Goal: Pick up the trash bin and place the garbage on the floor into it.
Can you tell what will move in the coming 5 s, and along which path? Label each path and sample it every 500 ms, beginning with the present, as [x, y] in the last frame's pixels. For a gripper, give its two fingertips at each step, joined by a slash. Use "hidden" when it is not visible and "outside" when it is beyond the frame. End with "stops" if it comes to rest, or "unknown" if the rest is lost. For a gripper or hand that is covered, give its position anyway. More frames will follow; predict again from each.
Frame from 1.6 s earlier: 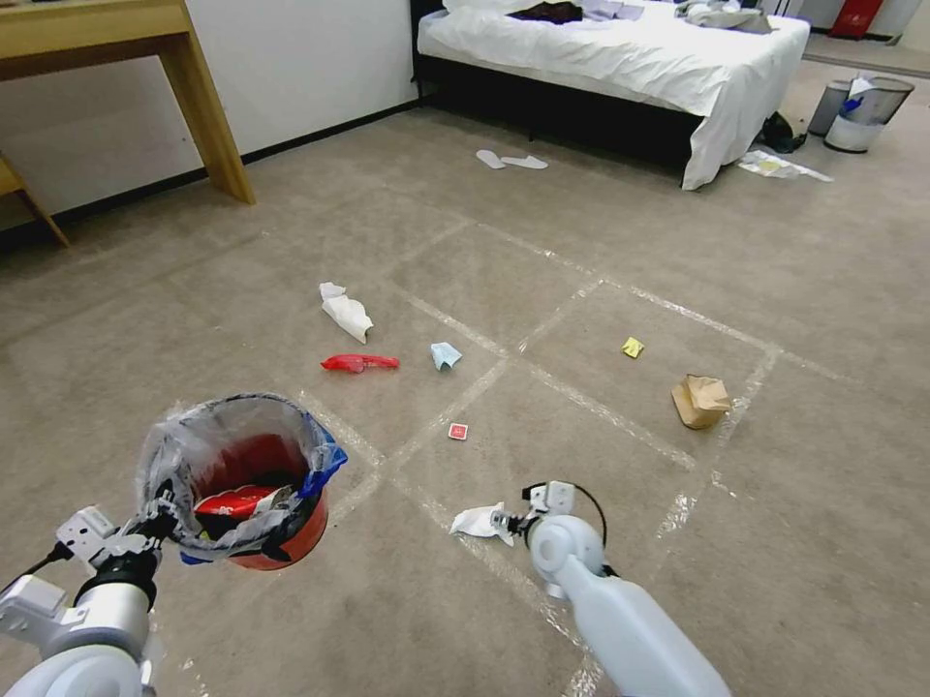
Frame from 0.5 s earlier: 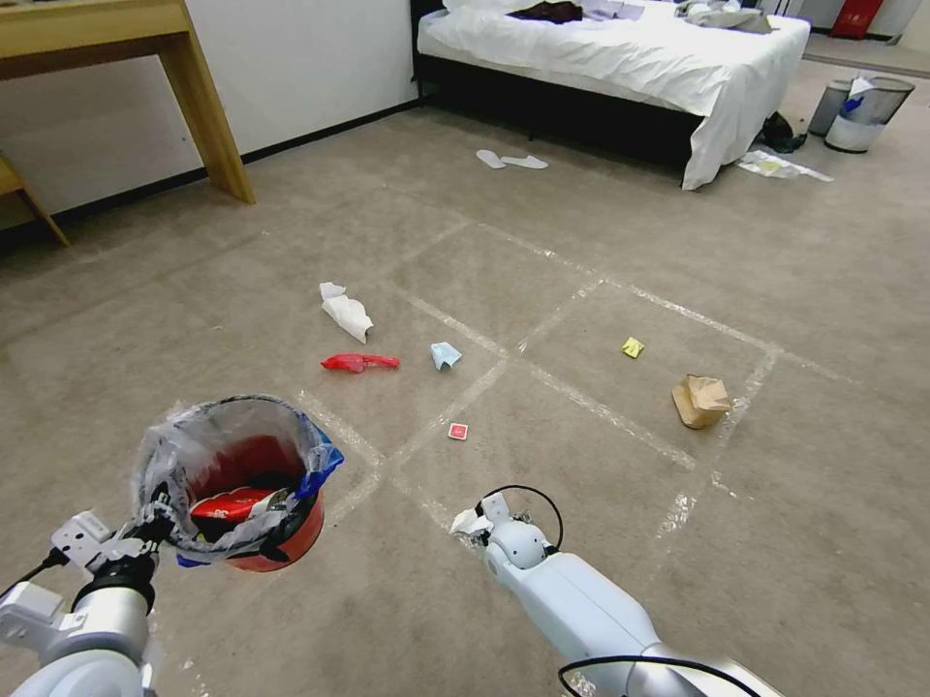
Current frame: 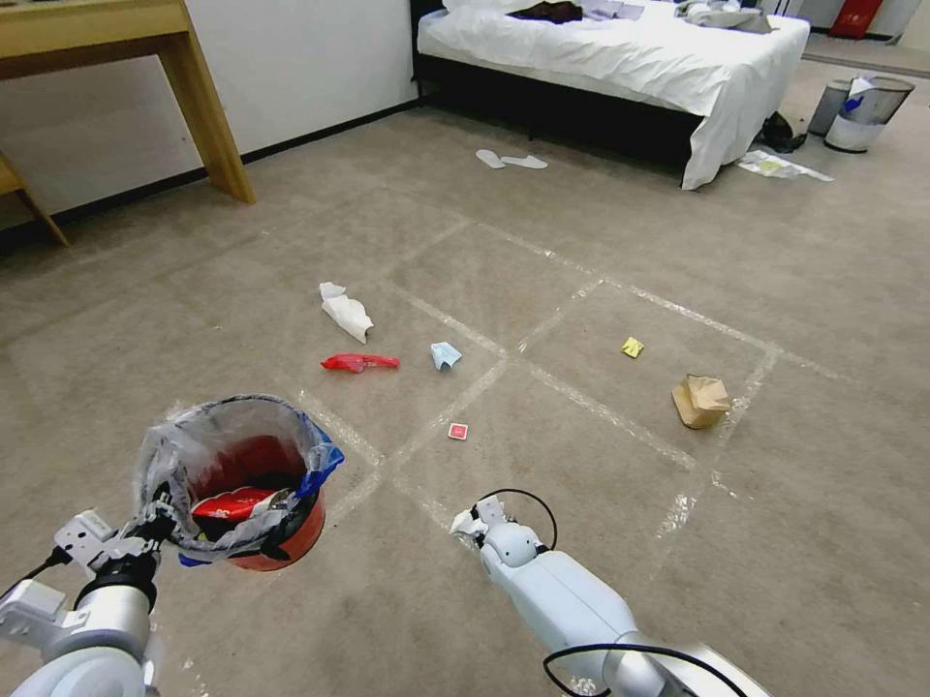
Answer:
red trash bin with plastic liner: [234, 482] [233, 483] [233, 484] [235, 479] [243, 466] [243, 457] [238, 453] stops
crumpled white tissue: [478, 523] [481, 512] [485, 500] [466, 449] [363, 336] [287, 322] [242, 378] [227, 410] [247, 416] [264, 444] [268, 464]
robot's left gripper: [164, 489]/[166, 487] [164, 492]/[165, 490] [165, 494]/[167, 492] [168, 485]/[170, 483] [177, 464]/[179, 463] [175, 451]/[177, 449] [172, 448]/[174, 447] [170, 450]/[172, 449] stops
robot's right gripper: [505, 518]/[477, 530] [498, 522]/[480, 530] [497, 527]/[497, 527] [468, 438]/[468, 438] [382, 346]/[381, 346] [269, 351]/[269, 351] [245, 399]/[245, 399] [251, 418]/[241, 425] [269, 406]/[227, 438] [281, 388]/[217, 431] [284, 365]/[215, 400]

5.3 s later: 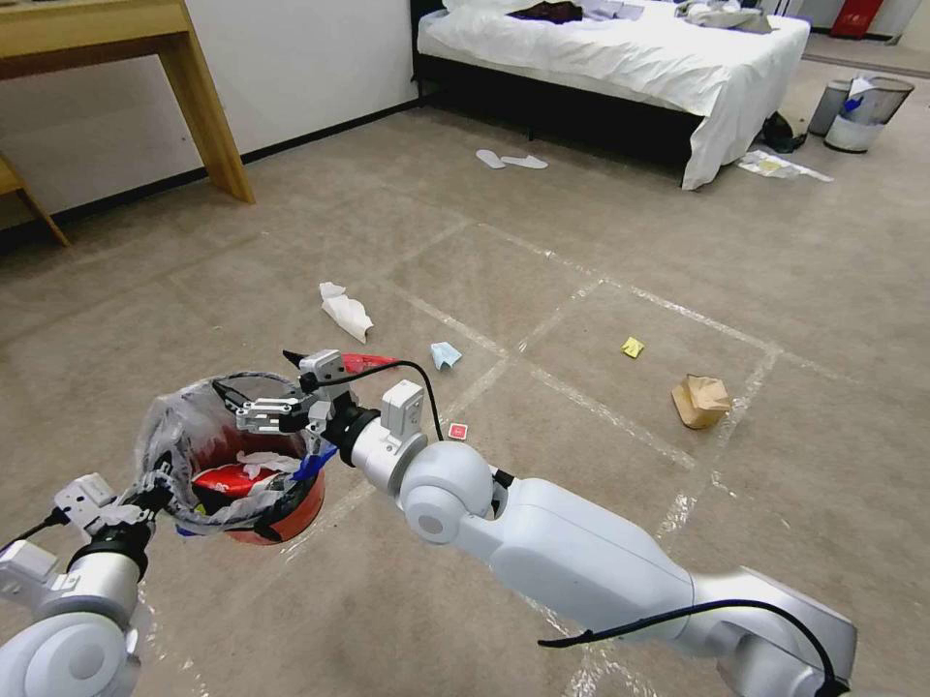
red trash bin with plastic liner: [234, 457] [235, 459] [231, 459] [221, 459] [218, 460] stops
crumpled white tissue: [269, 465] [269, 466] [266, 466] [256, 466] [253, 468] stops
small red square packet: [458, 431] [458, 431] [458, 431] [458, 431] [458, 443] [460, 476] [462, 515] [462, 544] [462, 552] stops
robot's left gripper: [166, 458]/[168, 456] [167, 459]/[169, 457] [162, 460]/[164, 458] [149, 464]/[151, 463] stops
robot's right gripper: [288, 355]/[219, 386] [307, 294]/[238, 317] [498, 237]/[438, 245] [721, 301]/[639, 312] [716, 353]/[635, 361] [705, 357]/[626, 365] [694, 355]/[617, 364] [687, 354]/[611, 363] [676, 359]/[602, 368] [658, 353]/[586, 362] [643, 350]/[572, 361]

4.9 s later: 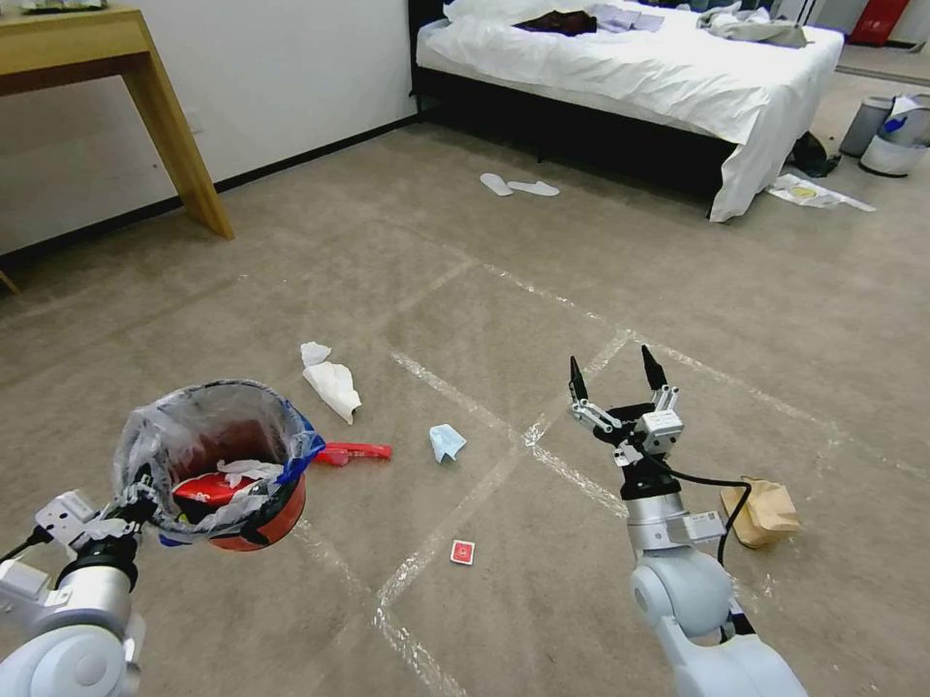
red trash bin with plastic liner: [214, 465] [215, 468] [214, 471] [200, 474] [186, 478] [183, 476] [183, 476] [186, 475] stops
crumpled white tissue: [250, 472] [251, 475] [249, 479] [236, 482] [224, 486] [221, 484] [221, 484] [224, 483] stops
robot's left gripper: [145, 470]/[147, 468] [144, 473]/[146, 471] [147, 479]/[149, 477] [133, 488]/[135, 486] [113, 491]/[115, 489] [111, 490]/[113, 488] [111, 490]/[113, 488] [112, 490]/[114, 488] [115, 489]/[117, 487] stops
robot's right gripper: [646, 351]/[575, 361] [599, 352]/[534, 361] [559, 499]/[508, 517] [528, 522]/[488, 555] [478, 532]/[448, 574] [490, 532]/[464, 570] [485, 540]/[464, 572] [479, 541]/[460, 570] [477, 544]/[463, 565] [473, 551]/[468, 560] [471, 557]/[471, 557]

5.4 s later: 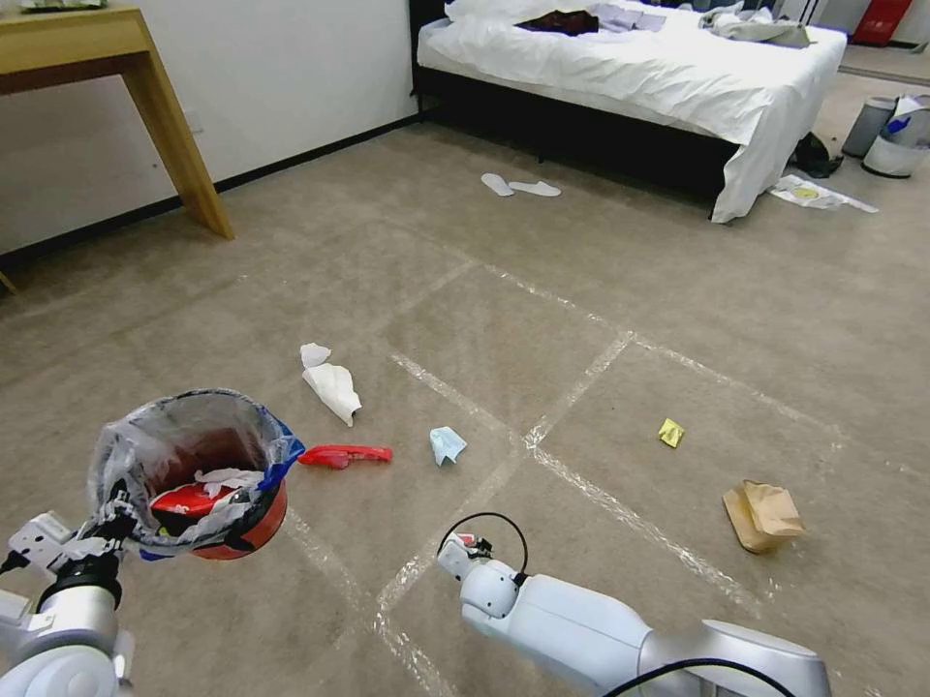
robot's right gripper: [466, 545]/[466, 545] [474, 532]/[473, 534] [481, 528]/[464, 551] [483, 522]/[456, 560] [479, 518]/[453, 554] [477, 525]/[454, 556] [478, 530]/[453, 558] [477, 525]/[451, 552] [473, 525]/[446, 550] [481, 525]/[454, 549] [477, 533]/[459, 549]

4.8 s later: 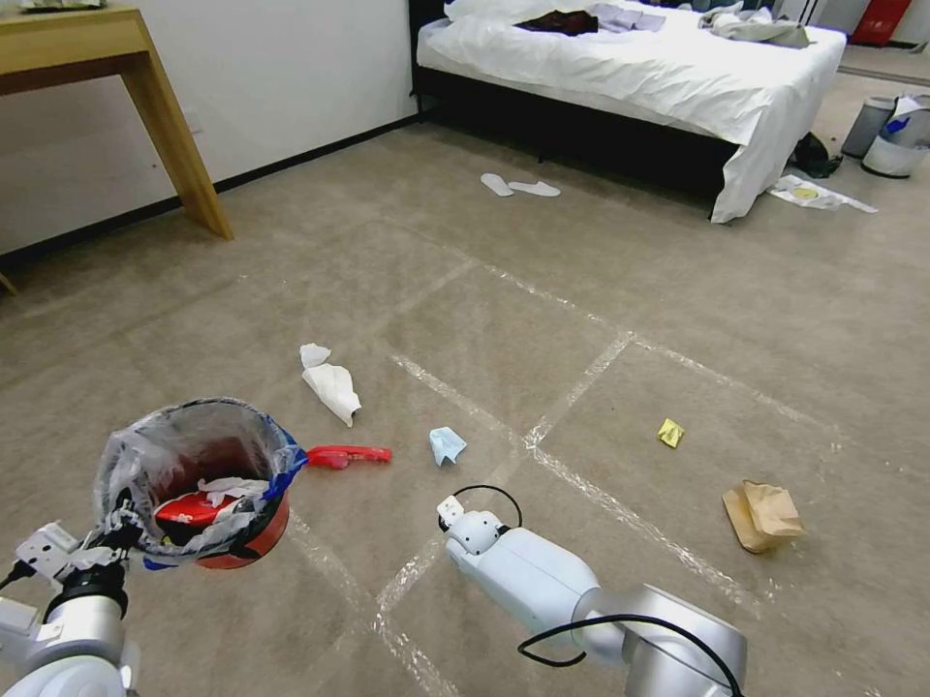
red trash bin with plastic liner: [196, 482] [195, 483] [196, 481] [199, 483] [211, 484] [226, 485] [241, 486] [262, 482] [274, 476] [271, 472] [268, 471]
crumpled white tissue: [232, 489] [232, 491] [234, 490] [235, 491] [246, 492] [260, 493] [273, 495] hidden hidden hidden hidden
small red square packet: hidden hidden hidden hidden hidden hidden [376, 322] [289, 395] [233, 451] [254, 449] [269, 447]
robot's left gripper: [125, 495]/[127, 493] [124, 496]/[126, 494] [124, 496]/[126, 495] [126, 496]/[128, 494] [124, 493]/[126, 491] [141, 488]/[143, 486] [177, 486]/[179, 484] [190, 478]/[192, 476] [218, 473]/[220, 472] [211, 469]/[213, 468] [206, 469]/[208, 467]
robot's right gripper: [483, 528]/[458, 549] [473, 536]/[461, 547] [472, 543]/[472, 543] [465, 541]/[465, 541] [459, 509]/[459, 509] [445, 373]/[445, 373] [384, 331]/[384, 331] [239, 419]/[239, 419] [229, 476]/[228, 476] [240, 465]/[239, 465] [256, 458]/[256, 458]

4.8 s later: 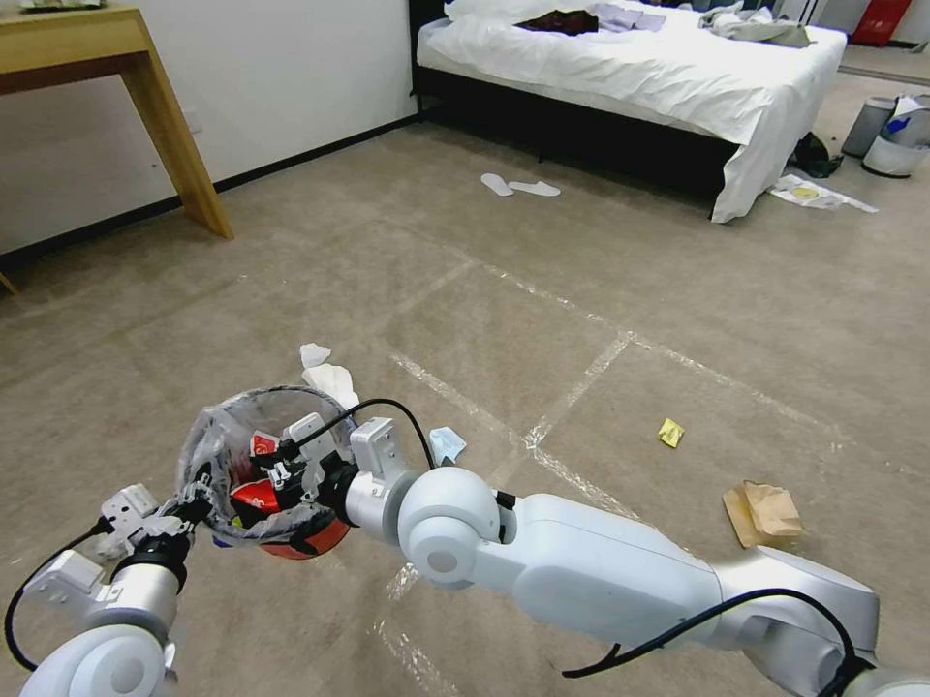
red trash bin with plastic liner: [269, 472] [267, 470] [265, 471] [263, 473] [250, 474] [217, 482] [187, 495] stops
crumpled white tissue: hidden hidden hidden hidden [280, 486] [248, 490] [218, 502] stops
small red square packet: [264, 446] [276, 449] [285, 455] hidden hidden [264, 485] [235, 496] stops
robot's left gripper: [206, 469]/[208, 468] [204, 468]/[206, 466] [203, 470]/[205, 468] [199, 472]/[201, 471] [188, 474]/[190, 472] [149, 482]/[151, 480] [110, 498]/[112, 496] stops
robot's right gripper: [250, 460]/[249, 460] [268, 459]/[268, 459] [289, 461]/[273, 471] [308, 451]/[256, 482] [348, 371]/[281, 393] [508, 263]/[444, 282] [608, 269]/[542, 282] [608, 274]/[544, 286] [599, 279]/[536, 292] [584, 289]/[522, 303] [579, 295]/[517, 309]

